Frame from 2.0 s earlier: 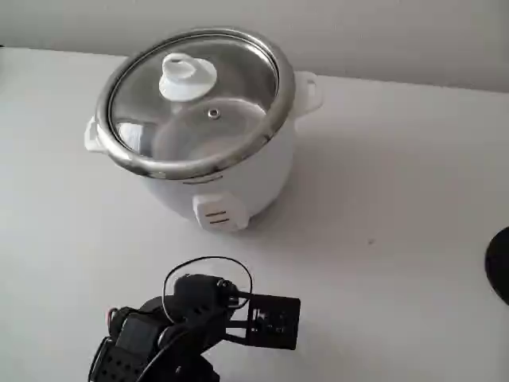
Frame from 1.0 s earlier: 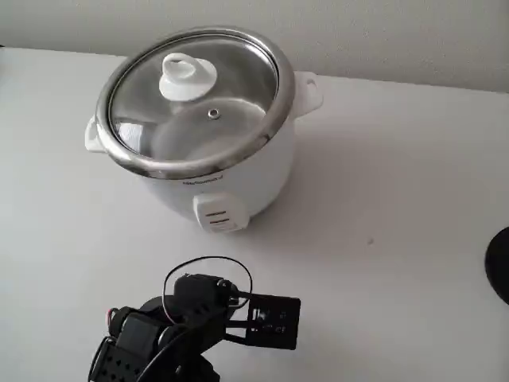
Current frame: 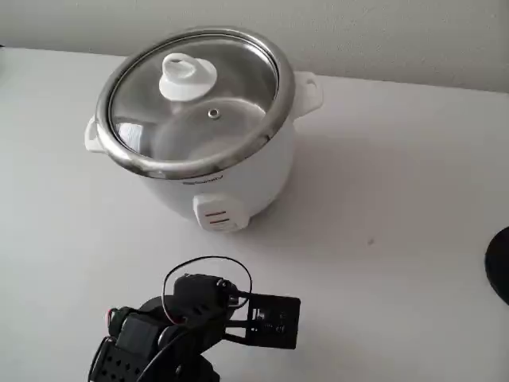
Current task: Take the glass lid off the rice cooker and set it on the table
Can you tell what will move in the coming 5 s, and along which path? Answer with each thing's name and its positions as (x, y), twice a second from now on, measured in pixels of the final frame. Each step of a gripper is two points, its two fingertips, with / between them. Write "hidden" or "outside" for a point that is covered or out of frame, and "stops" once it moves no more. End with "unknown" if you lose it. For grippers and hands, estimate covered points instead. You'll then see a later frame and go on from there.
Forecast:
glass lid with white knob: (194, 98) (194, 98) (194, 98) (194, 98) (194, 98) (194, 98) (194, 98) (192, 93) (202, 80) (297, 130) (403, 243)
gripper: (240, 297)/(240, 297) (245, 292)/(245, 292) (271, 269)/(271, 248) (239, 147)/(219, 104) (162, 78)/(143, 19) (181, 67)/(169, 12) (201, 50)/(195, 18) (179, 40)/(179, 40) outside (340, 62)/(340, 62) (452, 195)/(452, 195)

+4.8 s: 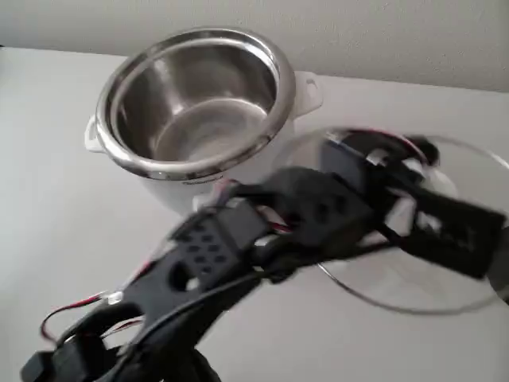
glass lid with white knob: (406, 220) (400, 277) (383, 257) (373, 255) (371, 259) stops
gripper: (448, 149)/(448, 149) (419, 227)/(419, 227) (390, 223)/(393, 214) (367, 252)/(376, 227) (316, 242)/(319, 234) (242, 263)/(242, 263) (240, 294)/(240, 294) stops

